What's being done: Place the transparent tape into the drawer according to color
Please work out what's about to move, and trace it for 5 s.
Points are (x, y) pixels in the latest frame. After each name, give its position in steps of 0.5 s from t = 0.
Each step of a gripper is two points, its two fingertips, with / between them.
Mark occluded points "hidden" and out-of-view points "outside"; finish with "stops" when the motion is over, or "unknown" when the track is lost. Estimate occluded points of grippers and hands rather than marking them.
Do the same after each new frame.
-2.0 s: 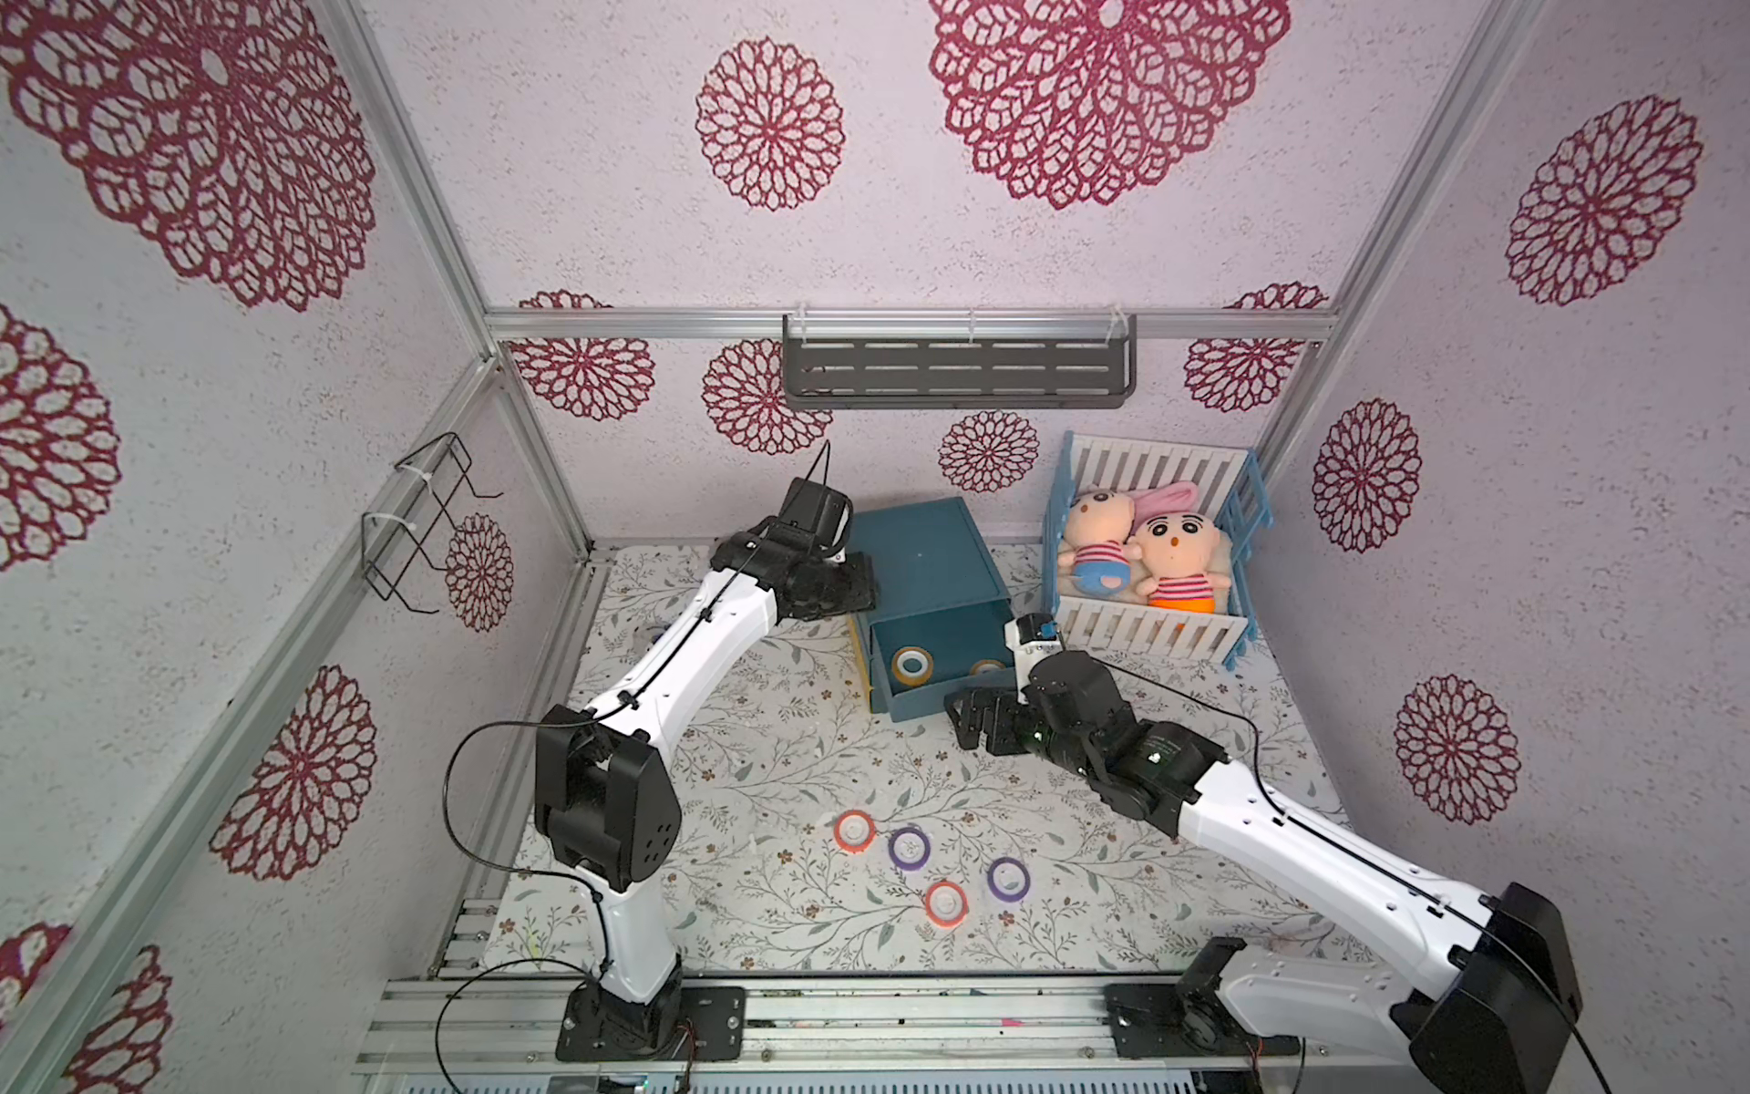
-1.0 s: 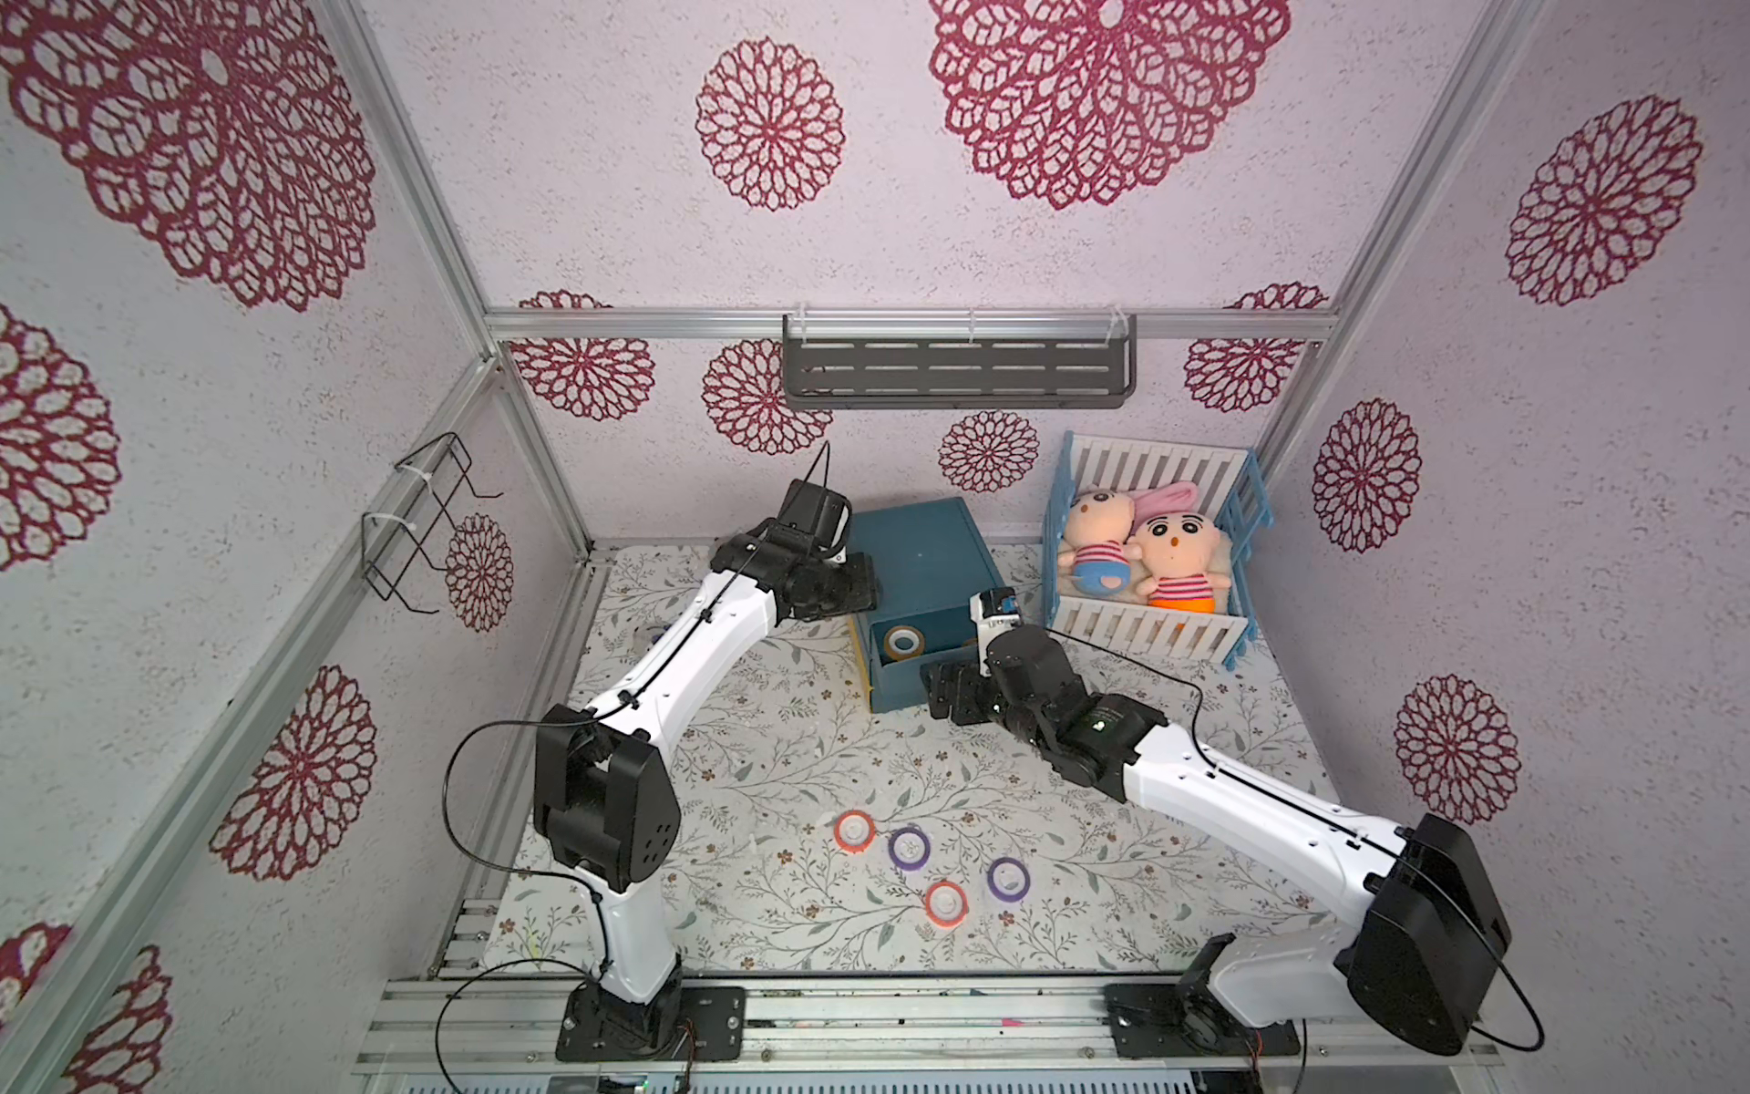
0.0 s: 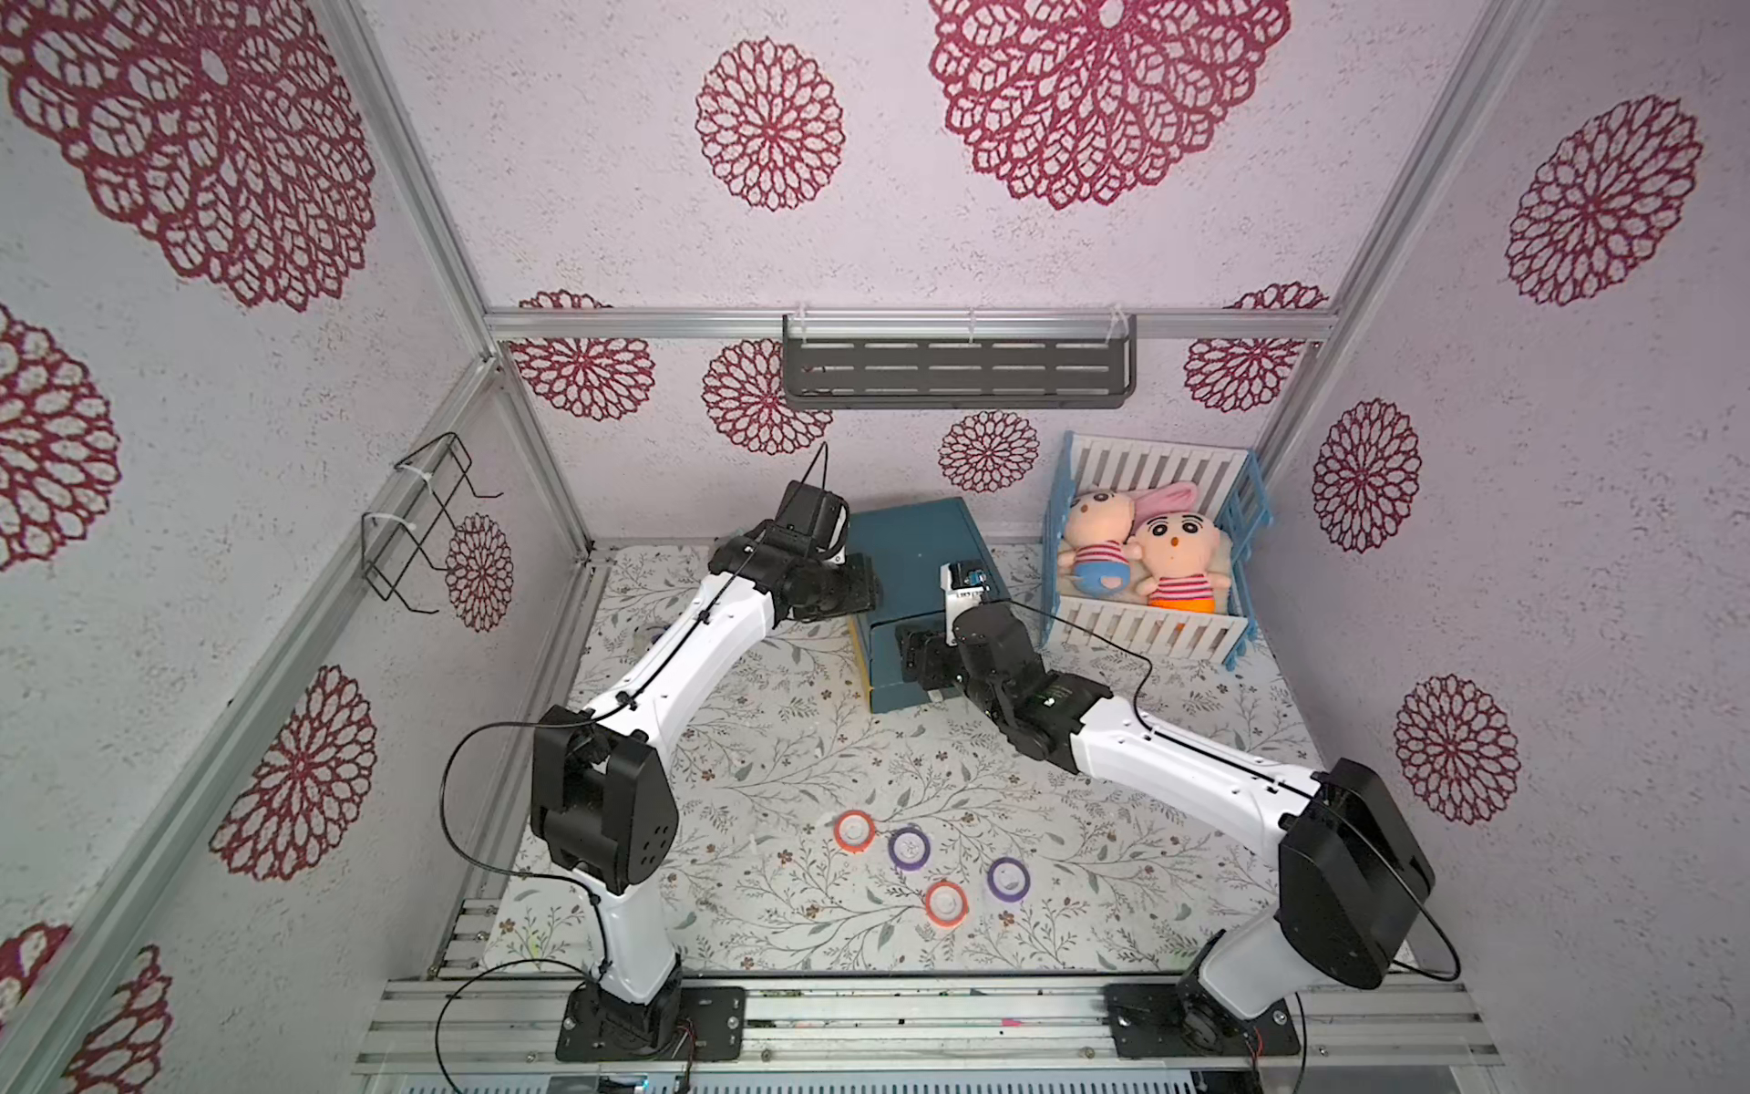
robot's right gripper: (896, 631)/(953, 624) (893, 628)/(950, 621) (912, 635)/(973, 631) (944, 681)/(982, 697) (937, 668)/(957, 688) (936, 670)/(950, 690) (932, 657)/(943, 674) (935, 660)/(941, 670) (937, 661)/(939, 664) (945, 691)/(946, 693) (953, 724)/(955, 727)

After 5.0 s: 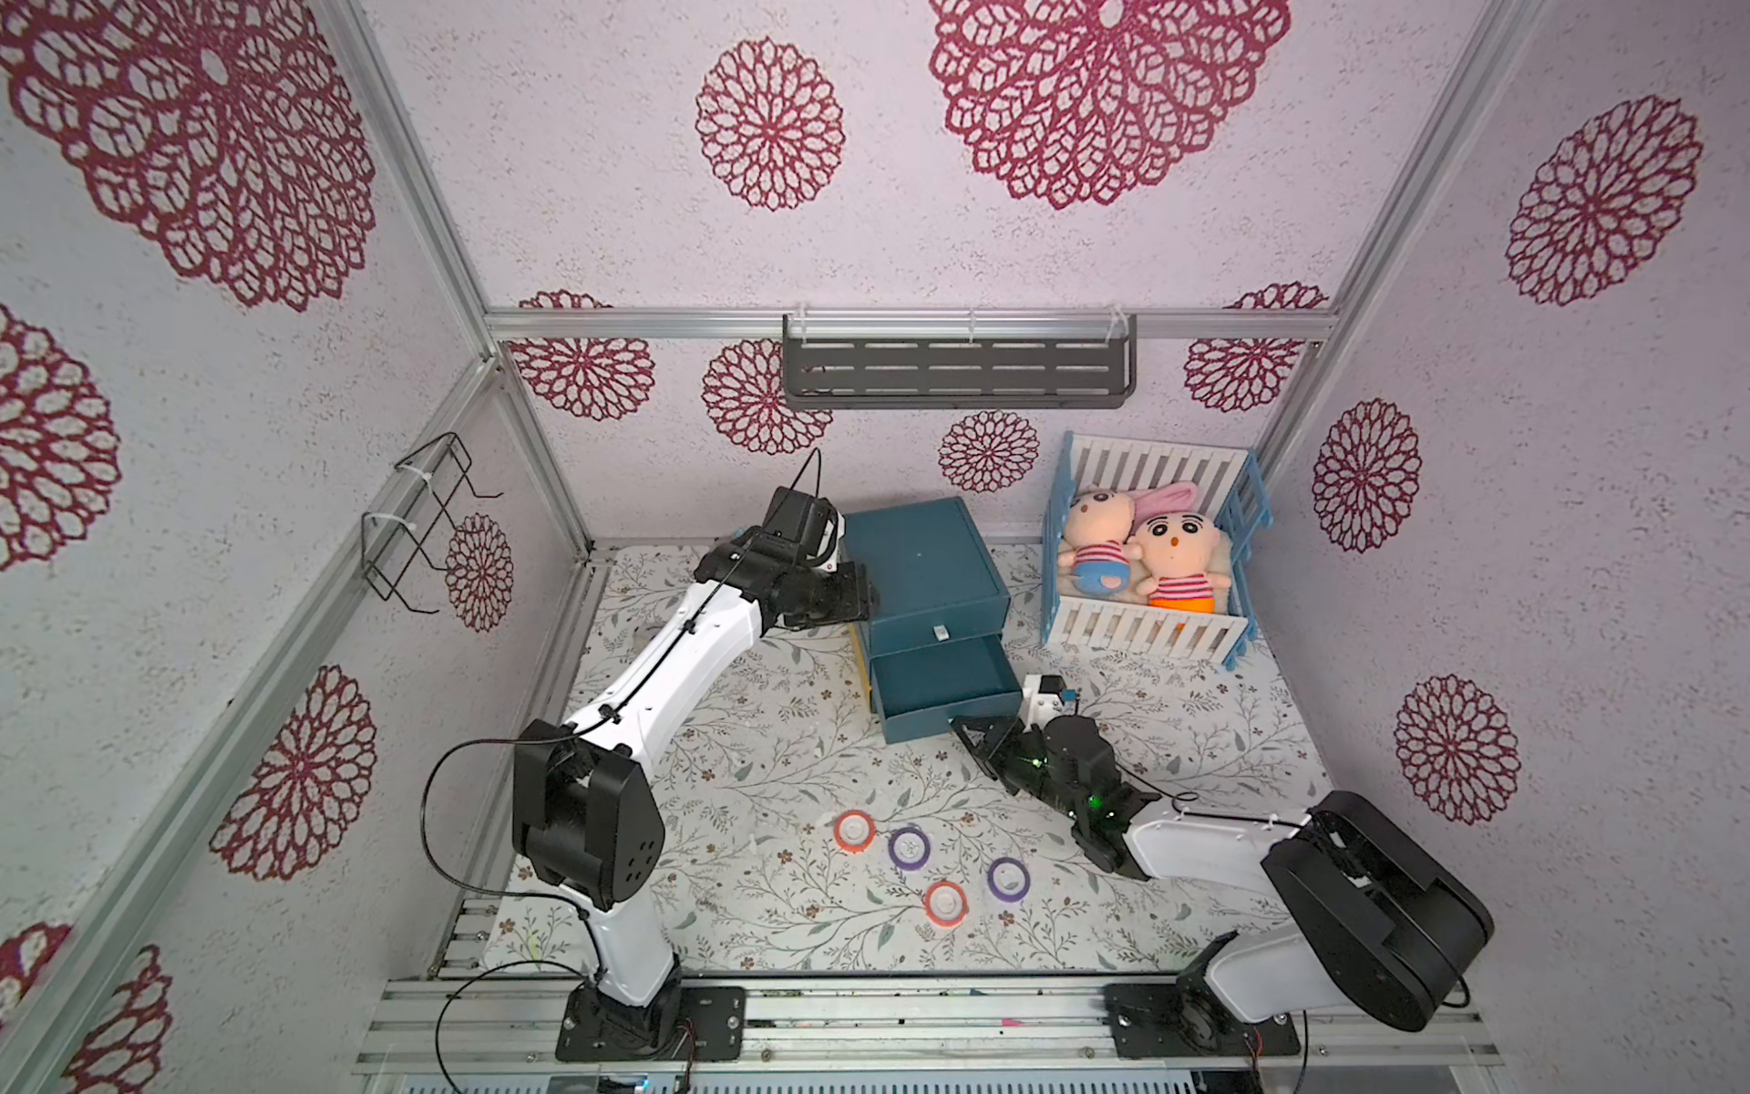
purple tape ring: (1009, 878) (1009, 878) (1009, 878) (1009, 878) (1009, 878) (1009, 878) (1009, 878) (1009, 878) (1009, 878) (1009, 875) (1009, 819)
robot's left gripper: (841, 606)/(876, 600) (836, 609)/(878, 602) (815, 611)/(879, 600) (793, 668)/(856, 655) (781, 708)/(841, 693) stops
robot's right gripper: (953, 723)/(954, 725) (945, 718)/(967, 743) (953, 735)/(1001, 755) (995, 820)/(1063, 827) (1009, 875)/(1072, 870) (1004, 875)/(1056, 866) (1009, 879)/(1048, 871) (1009, 883)/(1030, 878) (1012, 882)/(1025, 879) (1020, 875)/(1034, 872) (1020, 823)/(1034, 821)

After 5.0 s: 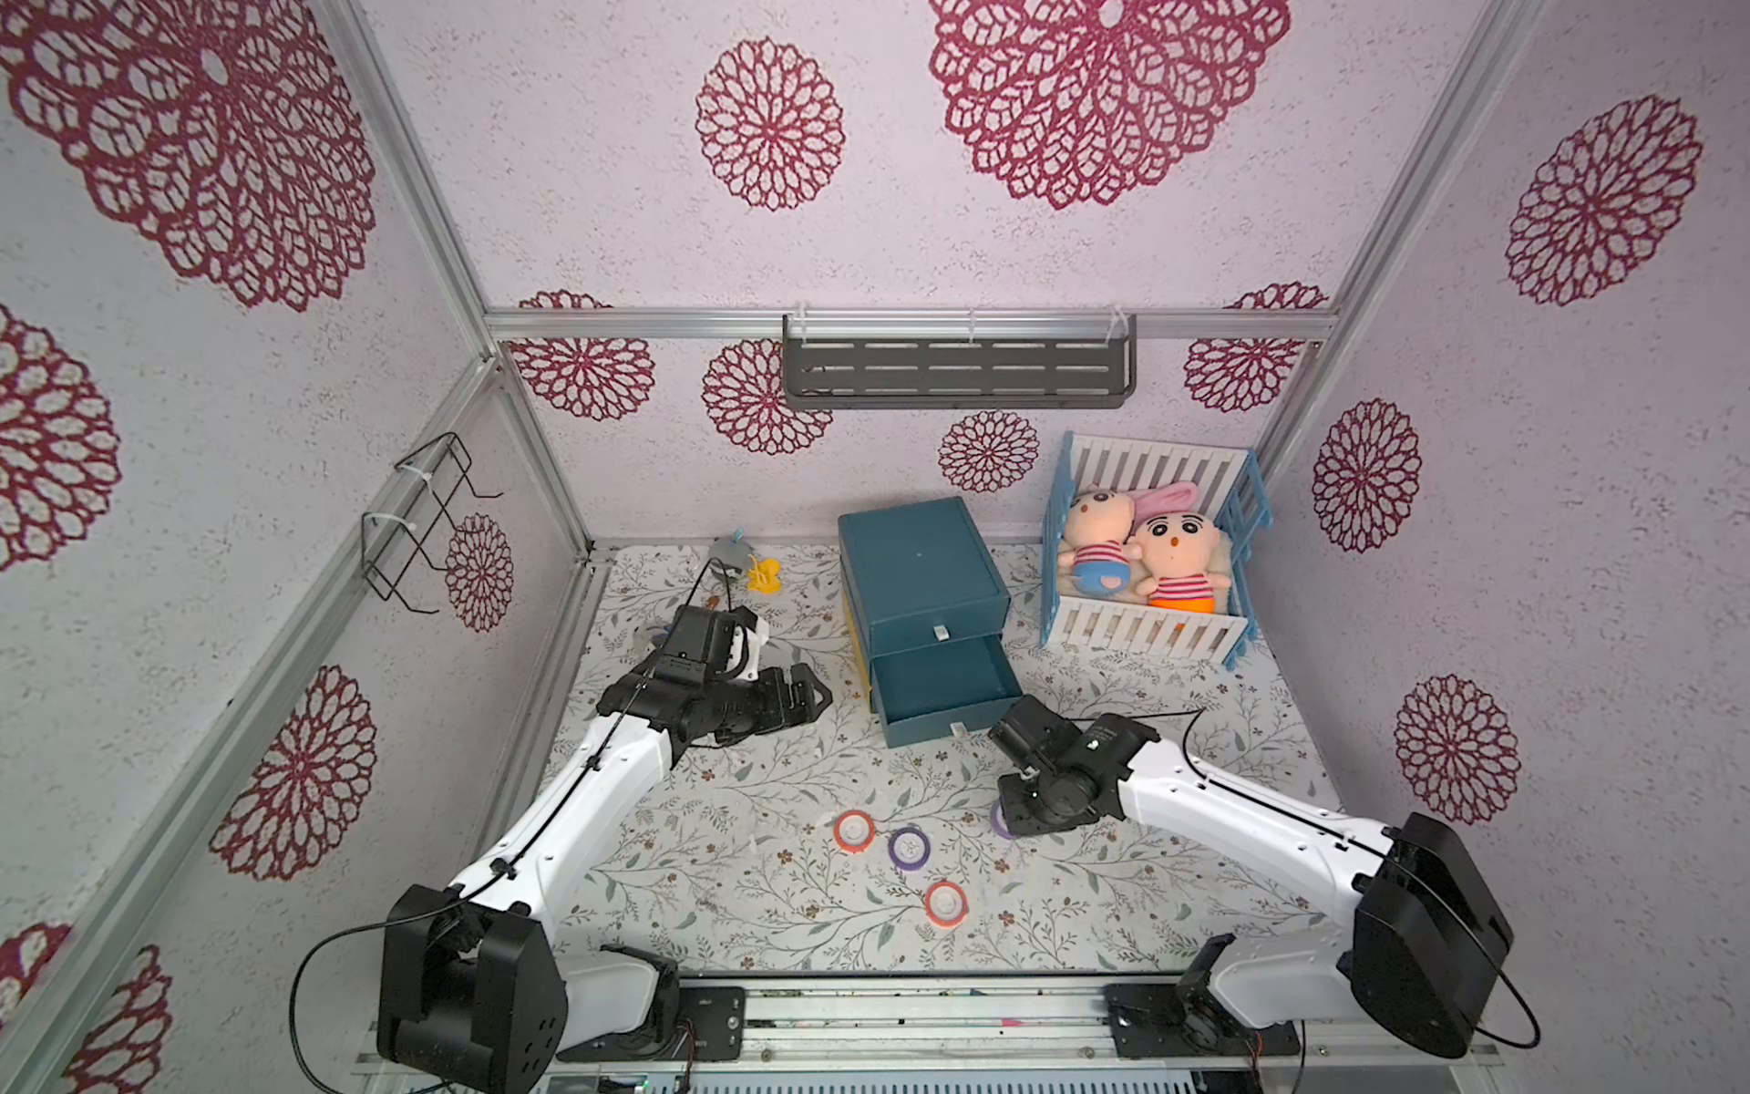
purple tape ring: (1009, 815) (993, 714) (983, 675) (972, 682) stops
robot's left gripper: (773, 716)/(829, 698) (771, 723)/(828, 705) (770, 730)/(827, 712) (768, 741)/(826, 722) (786, 772)/(847, 761) (820, 826)/(889, 836) (870, 825)/(940, 848) (898, 838)/(955, 859) (916, 842)/(963, 860) (907, 847)/(951, 866) (913, 854)/(940, 866)
robot's right gripper: (1019, 817)/(1033, 815) (1003, 711)/(1017, 710) (997, 666)/(1010, 664) (981, 664)/(1004, 662) (969, 669)/(1015, 664) (984, 697)/(1055, 692) (1014, 716)/(1087, 715) (1045, 716)/(1120, 721) (1063, 711)/(1139, 719) stops

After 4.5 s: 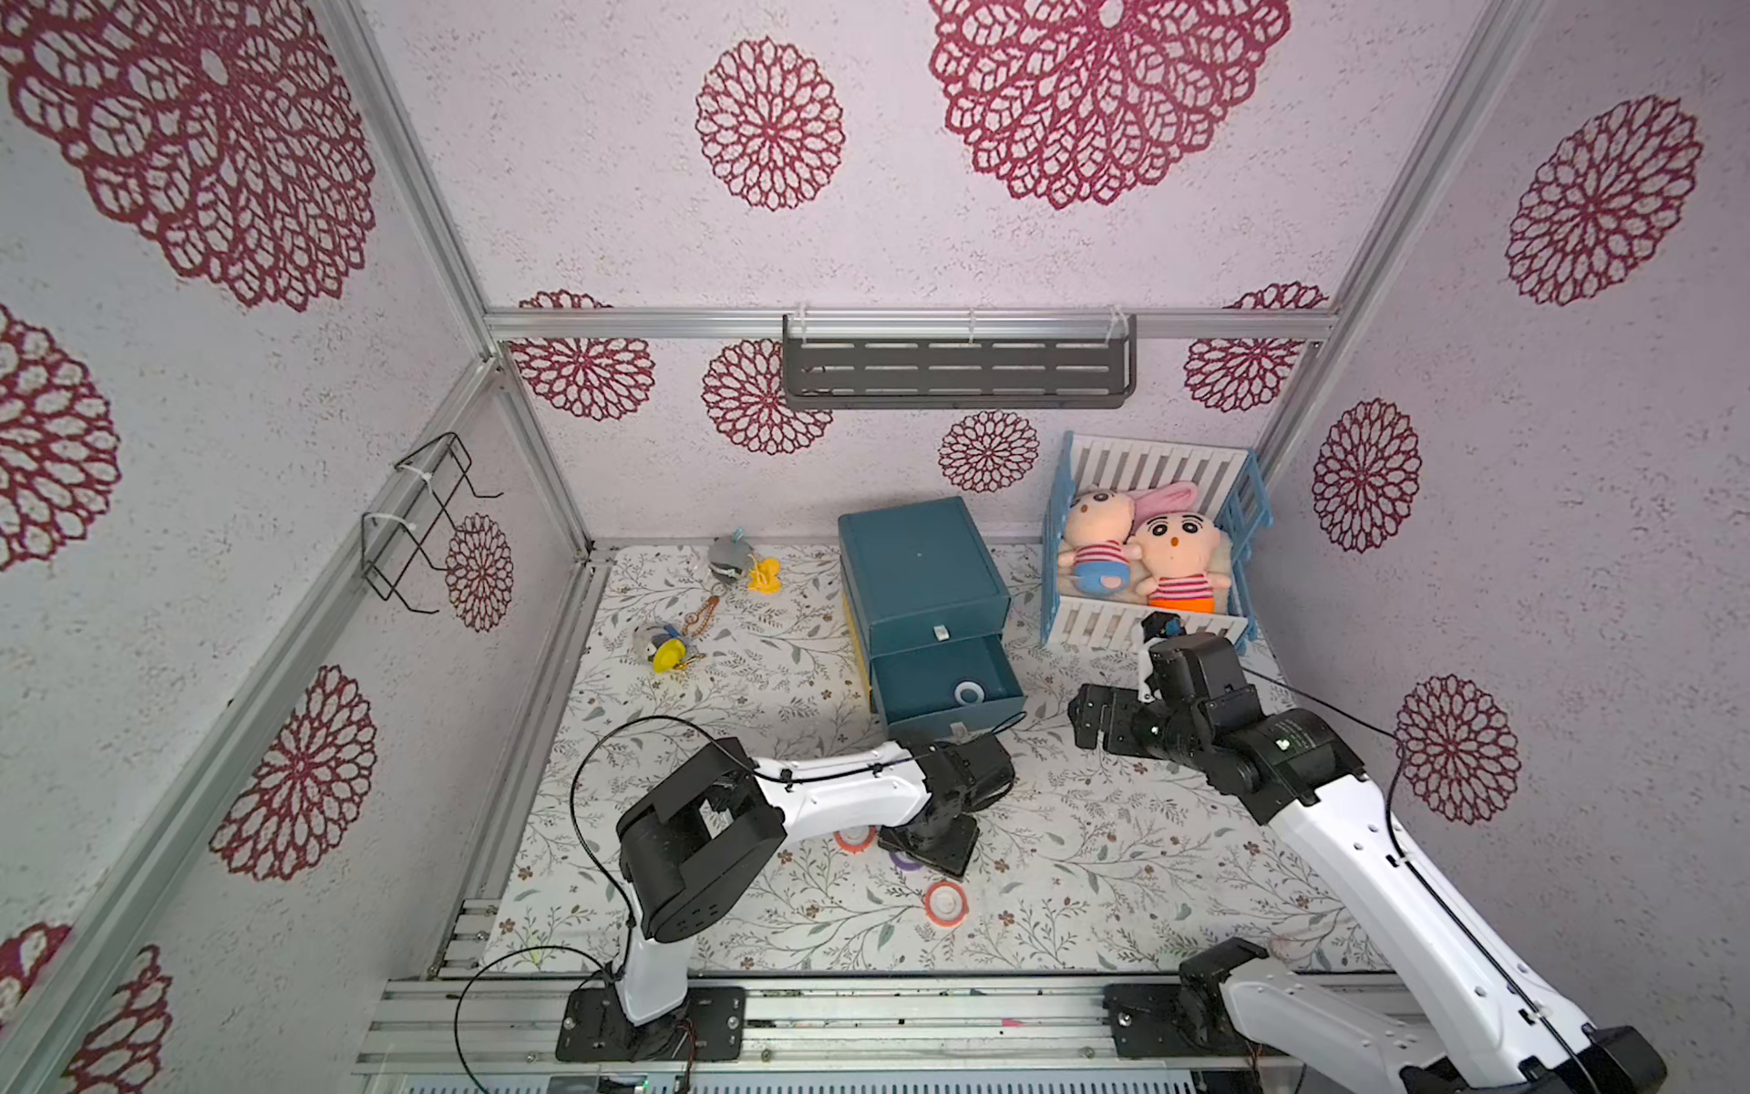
robot's left gripper: (908, 846)/(952, 865) (913, 854)/(940, 866) (918, 858)/(933, 865) (920, 859)/(932, 864) (908, 850)/(920, 855) (919, 810)/(932, 815) (931, 743)/(945, 747) (927, 686)/(940, 690) (916, 691)/(931, 696) (895, 673)/(957, 692) (843, 620)/(918, 631)
robot's right gripper: (1071, 709)/(1146, 719) (1076, 707)/(1151, 718) (1069, 727)/(1142, 738) (1066, 725)/(1137, 736) (1065, 729)/(1135, 740) (1064, 729)/(1134, 741) (1064, 730)/(1134, 742) (1065, 729)/(1134, 741) (1064, 728)/(1133, 740) (1059, 726)/(1127, 738) (1031, 732)/(1094, 741)

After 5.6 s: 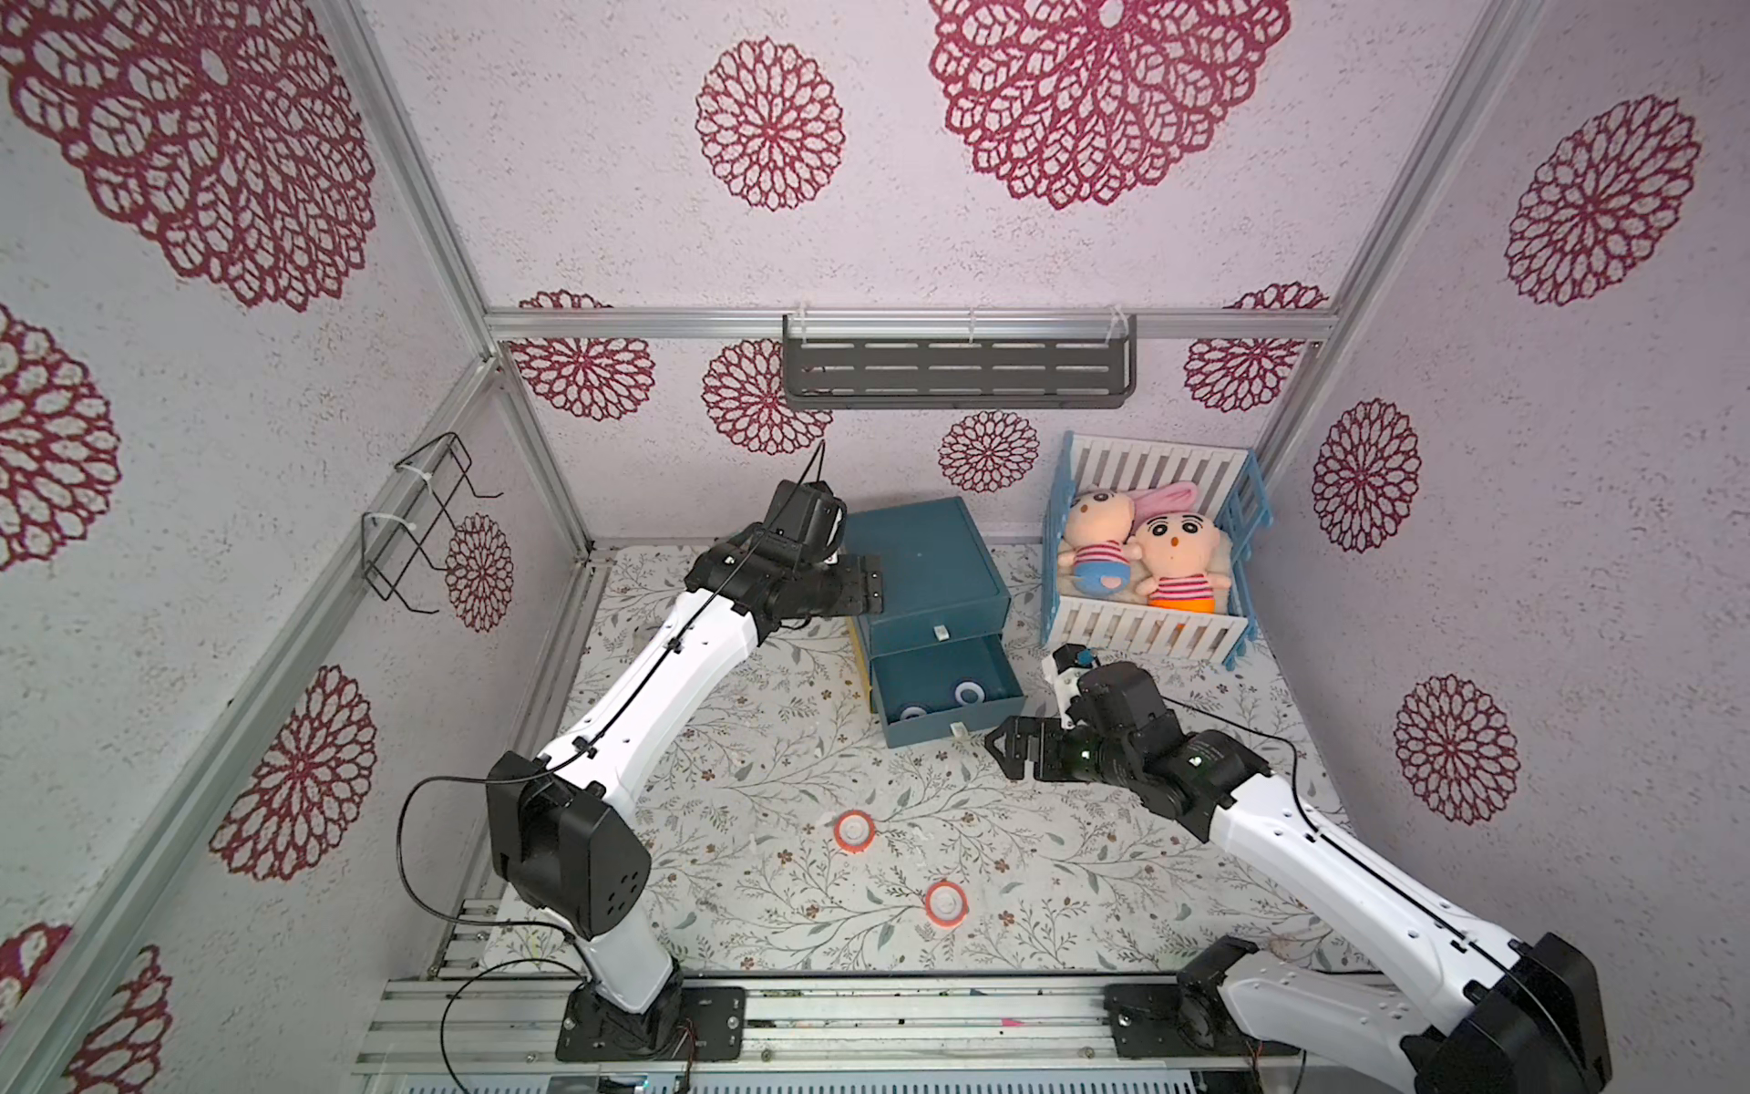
purple tape ring: (911, 717) (911, 717) (911, 717) (911, 717) (911, 717) (911, 717) (911, 717) (908, 700) (905, 681) hidden hidden
robot's left gripper: (820, 591)/(884, 586) (839, 596)/(885, 590) (846, 598)/(880, 594) (850, 599)/(878, 595) stops
robot's right gripper: (987, 742)/(1049, 744) (980, 739)/(1042, 741) (967, 751)/(1029, 751) (956, 750)/(1016, 749) (946, 744)/(995, 741) (935, 739)/(981, 736) (934, 729)/(980, 725) (921, 705)/(967, 700) (918, 682)/(964, 677) (905, 662)/(951, 657) (903, 653)/(948, 648)

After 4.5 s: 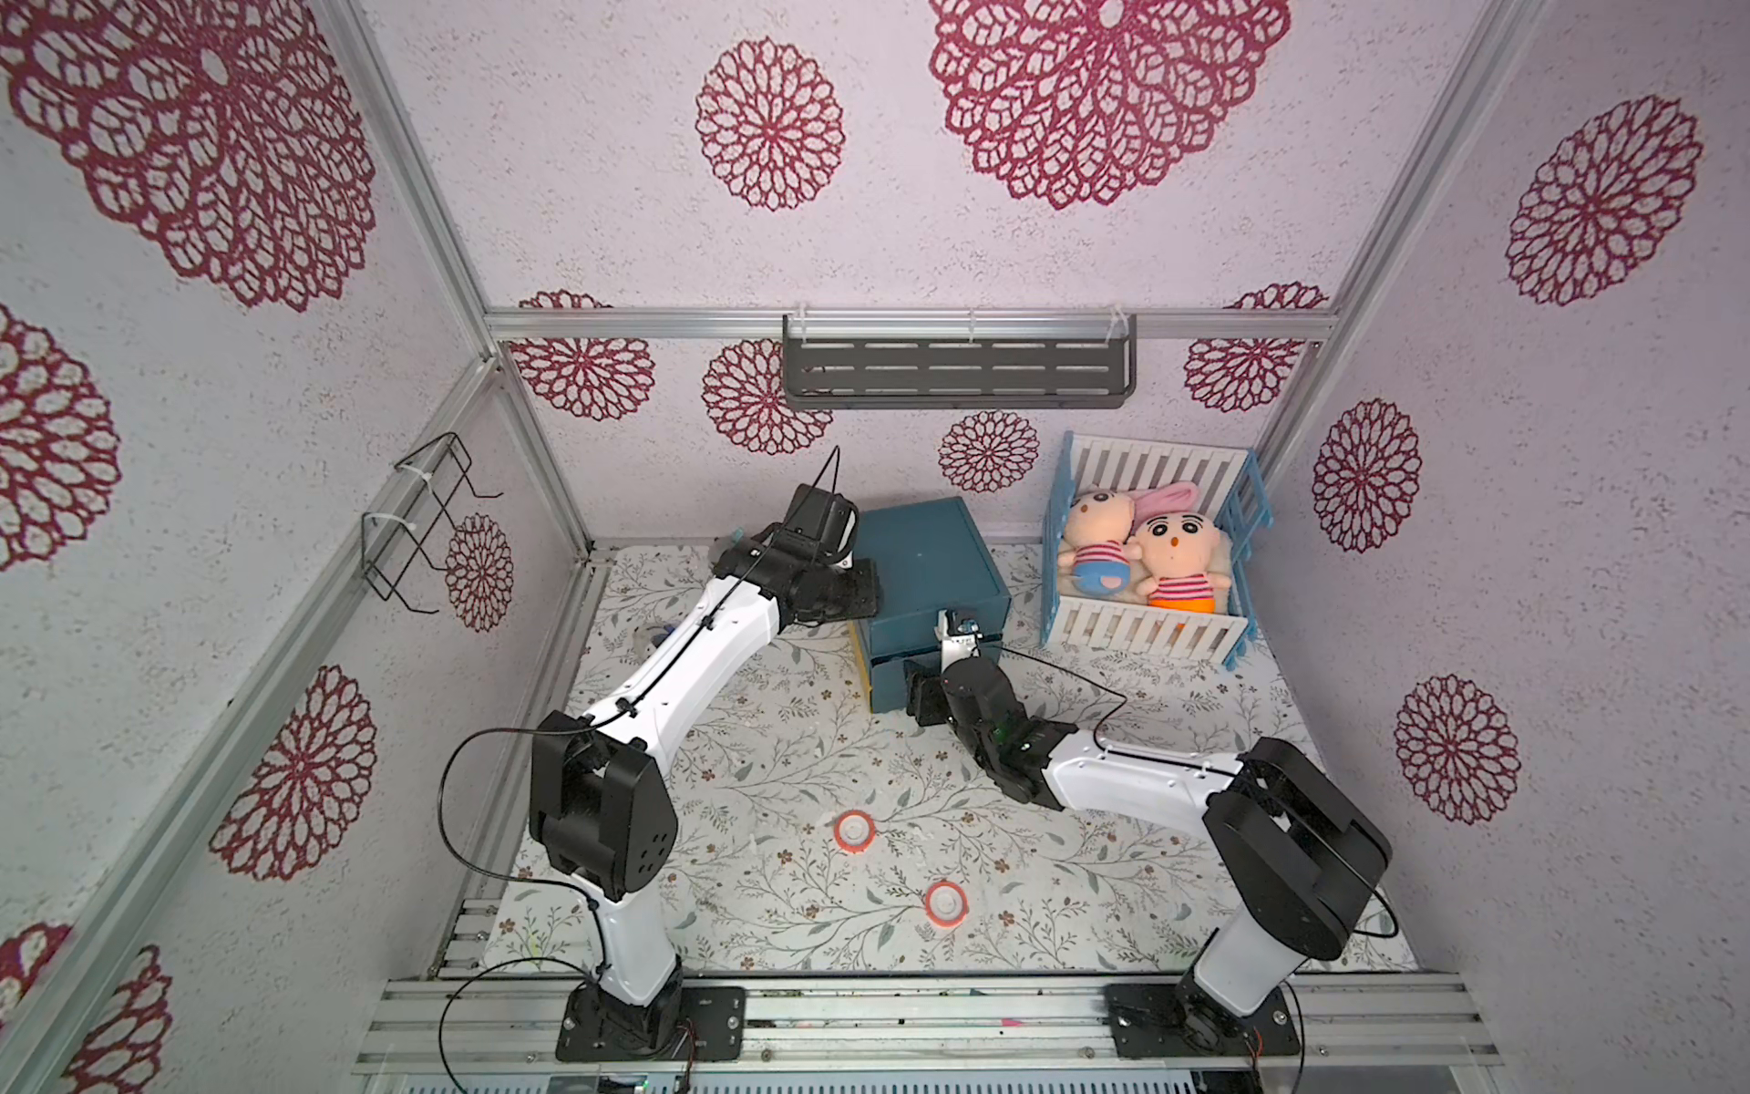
robot's right gripper: (906, 663)/(951, 658) (903, 653)/(948, 648) (917, 676)/(966, 673) (919, 723)/(956, 732) (934, 710)/(955, 727) (935, 702)/(950, 719) (929, 687)/(942, 702) (929, 689)/(941, 704) (932, 690)/(939, 700) (934, 691)/(936, 694) (939, 709)/(941, 711)

